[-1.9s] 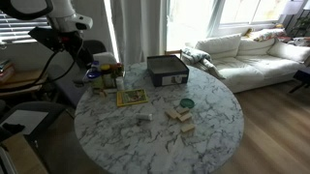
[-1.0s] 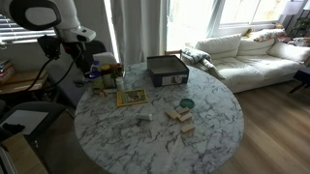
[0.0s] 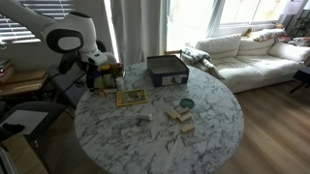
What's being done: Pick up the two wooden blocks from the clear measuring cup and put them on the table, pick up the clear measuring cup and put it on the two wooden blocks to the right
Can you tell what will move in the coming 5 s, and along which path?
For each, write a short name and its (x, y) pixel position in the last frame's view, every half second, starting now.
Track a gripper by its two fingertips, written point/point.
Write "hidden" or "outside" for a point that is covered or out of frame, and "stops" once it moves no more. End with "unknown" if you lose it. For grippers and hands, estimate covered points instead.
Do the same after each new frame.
gripper: (93, 91)/(93, 81) (92, 93)/(98, 83) (96, 94)/(103, 84) (99, 97)/(107, 88) (100, 98)/(106, 91) (99, 99)/(108, 90) (96, 98)/(105, 90) (97, 96)/(102, 92) (98, 95)/(102, 92) (95, 88)/(99, 86) (97, 88)/(101, 85)

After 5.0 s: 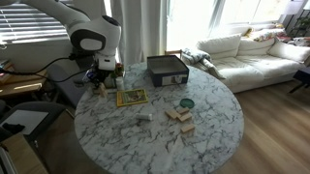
wooden block: (102, 90) (102, 107) (104, 109) (107, 111) (108, 112) (107, 113) stops
wooden block: (104, 89) (104, 106) (106, 108) (109, 110) (110, 111) (109, 112) stops
gripper: (97, 88)/(101, 85) (98, 103)/(102, 100) (103, 109)/(107, 106) (103, 109)/(108, 106) (102, 110)/(106, 107) (101, 112)/(105, 109) (99, 110)/(108, 104) (97, 103)/(107, 95) (98, 103)/(104, 94) (99, 102)/(101, 95) (101, 100)/(102, 93)

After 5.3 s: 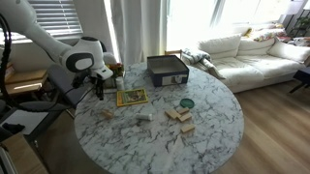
clear measuring cup: (103, 97) (103, 97) (104, 96) (105, 96) (105, 100) (104, 105) (105, 107) stops
gripper: (102, 100)/(102, 97) (101, 102)/(101, 95) (102, 100)/(102, 98) (106, 99)/(106, 99) (107, 98)/(107, 97) (103, 106)/(103, 106) (103, 108)/(103, 108) (104, 109)/(104, 108) (104, 109)/(104, 109) (104, 111)/(106, 106) (105, 108)/(109, 98)

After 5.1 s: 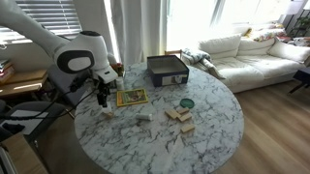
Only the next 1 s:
gripper: (105, 107)/(108, 96) (104, 98)/(100, 87) (98, 92)/(88, 85)

